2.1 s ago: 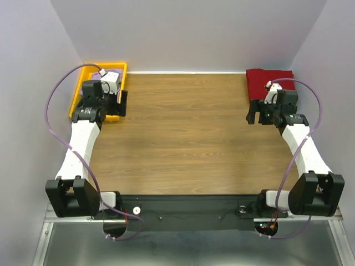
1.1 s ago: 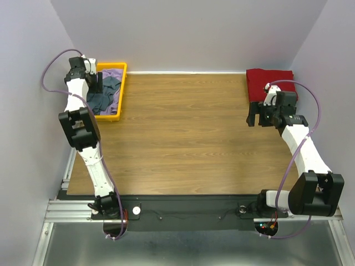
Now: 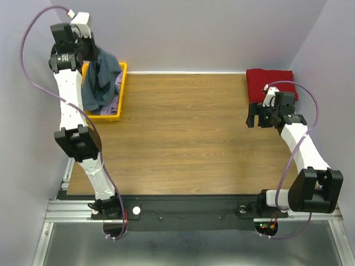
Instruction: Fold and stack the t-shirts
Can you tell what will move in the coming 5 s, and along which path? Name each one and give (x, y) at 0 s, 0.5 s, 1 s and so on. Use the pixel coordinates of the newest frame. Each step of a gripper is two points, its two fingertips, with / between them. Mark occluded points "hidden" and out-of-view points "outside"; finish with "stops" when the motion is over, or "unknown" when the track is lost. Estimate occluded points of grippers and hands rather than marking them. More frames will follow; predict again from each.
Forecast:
blue-gray t-shirt: (100, 79) (171, 60) (190, 121) (190, 131) (190, 131) (191, 125) (194, 117) (196, 116) (198, 117) (195, 136) (191, 142)
left gripper: (97, 59)/(94, 60) (155, 22)/(154, 24) (162, 92)/(159, 95) (154, 117)/(146, 119) (181, 109)/(173, 112) (184, 98)/(178, 100) (179, 88)/(177, 90) (158, 103)/(156, 105) (132, 125)/(130, 126) (129, 160)/(124, 161) (143, 137)/(135, 140)
right gripper: (249, 127)/(261, 127) (249, 127)/(261, 127) (247, 128)/(259, 128) (235, 136)/(249, 135) (228, 148)/(240, 145) (235, 139)/(243, 137) (244, 124)/(248, 124) (253, 124)/(255, 125) (261, 127)/(264, 128) (258, 148)/(265, 147) (236, 139)/(245, 137)

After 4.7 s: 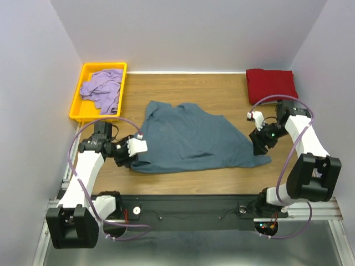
blue-gray t-shirt: (194, 140) (190, 143) (189, 144) (190, 145) (193, 150) stops
left gripper: (132, 165)/(125, 167) (148, 122)/(141, 127) (157, 108)/(150, 112) (156, 105)/(152, 107) (157, 110)/(155, 111) (165, 102)/(160, 105) (176, 103)/(170, 106) (185, 109)/(180, 112) (185, 104)/(181, 106) (188, 106)/(182, 109) (187, 112)/(184, 114)
right gripper: (256, 155)/(265, 153) (226, 131)/(234, 128) (217, 120)/(223, 118) (224, 131)/(228, 129) (227, 137)/(230, 134) (217, 129)/(221, 127) (210, 126)/(216, 123) (210, 128)/(215, 125) stops

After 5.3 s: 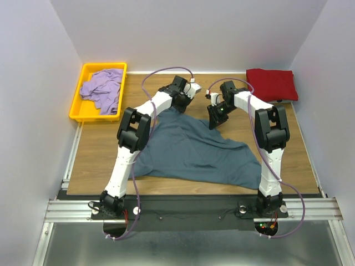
blue-gray t-shirt: (193, 151) (194, 146) (196, 140) (197, 139) (201, 137) (205, 133) (210, 130) (211, 130) (212, 130) (212, 129) (216, 127)
left gripper: (184, 111)/(182, 112) (183, 97)/(180, 98) (178, 82)/(175, 84) (176, 90)/(171, 92) (174, 95)/(171, 96) (169, 94)/(165, 95) (163, 103)/(158, 103) (161, 120)/(156, 119) (159, 119)/(156, 118) (152, 112)/(150, 112) (150, 108)/(144, 107)
right gripper: (211, 129)/(215, 126) (211, 128)/(216, 126) (217, 123)/(220, 122) (221, 120)/(224, 119) (227, 117)/(230, 116) (232, 113)/(236, 112) (229, 105)/(234, 103) (221, 96)/(226, 95) (220, 100)/(224, 98) (215, 98)/(220, 96) (222, 96)/(226, 95)

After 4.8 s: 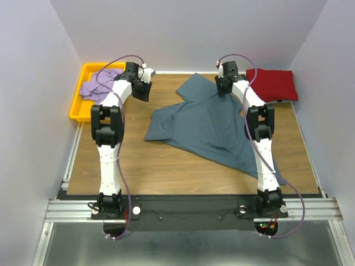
blue-gray t-shirt: (214, 127) (220, 125) (220, 125) (220, 125) (220, 125) (220, 125) (220, 125) (220, 125) (221, 126) (218, 127) (209, 134)
left gripper: (148, 101)/(143, 100) (154, 122)/(146, 121) (156, 121)/(148, 120) (156, 120)/(149, 119) (156, 120)/(149, 119) (156, 120)/(149, 119) (156, 120)/(149, 119) (156, 120)/(149, 119) (156, 118)/(149, 117) (151, 111)/(144, 112) (149, 116)/(142, 117)
right gripper: (219, 96)/(222, 95) (228, 96)/(234, 95) (216, 102)/(223, 101) (211, 106)/(219, 105) (212, 106)/(219, 105) (216, 104)/(221, 102) (216, 103)/(221, 102) (216, 107)/(220, 106) (211, 103)/(215, 102) (183, 143)/(186, 142) (172, 175)/(181, 170)

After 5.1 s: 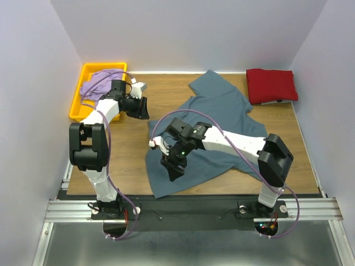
blue-gray t-shirt: (207, 136) (207, 136) (207, 136) (206, 136) (203, 136) (199, 136) (197, 134) (196, 132) (196, 131) (196, 134) (194, 140)
left gripper: (149, 118)/(141, 119) (152, 125)/(146, 125) (154, 125)/(149, 125) (151, 122)/(147, 122) (138, 115)/(136, 115) (132, 112)/(130, 112) (131, 107)/(129, 108) (133, 102)/(131, 102) (137, 96)/(132, 97) (144, 112)/(137, 114) (148, 140)/(142, 139)
right gripper: (171, 181)/(182, 174) (193, 143)/(203, 139) (208, 138)/(217, 133) (209, 138)/(217, 133) (210, 138)/(217, 133) (212, 131)/(220, 127) (226, 109)/(235, 107) (230, 113)/(238, 111) (240, 134)/(248, 130) (242, 164)/(249, 158) (232, 185)/(234, 179)

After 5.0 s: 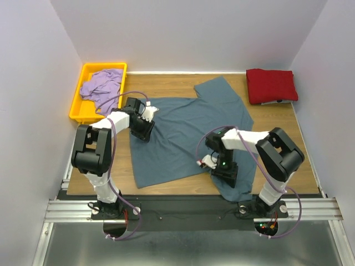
blue-gray t-shirt: (195, 140) (187, 141) (187, 142) (190, 146) (190, 146) (190, 146) (190, 146) (190, 146) (190, 145) (190, 144) (191, 141)
left gripper: (149, 141)/(143, 140) (140, 127)/(134, 126) (137, 144)/(131, 143) (135, 151)/(129, 151) (144, 118)/(137, 121) (150, 103)/(142, 106) (150, 104)/(143, 107) (146, 98)/(140, 100) (146, 95)/(142, 97) (145, 95)/(142, 96) (142, 93)/(140, 94)
right gripper: (233, 187)/(235, 181) (218, 157)/(224, 151) (229, 169)/(233, 163) (231, 164)/(236, 158) (232, 117)/(239, 115) (235, 90)/(242, 89) (232, 90)/(239, 90) (234, 89)/(237, 89) (234, 88)/(237, 88) (234, 85)/(237, 86) (234, 80)/(237, 80)

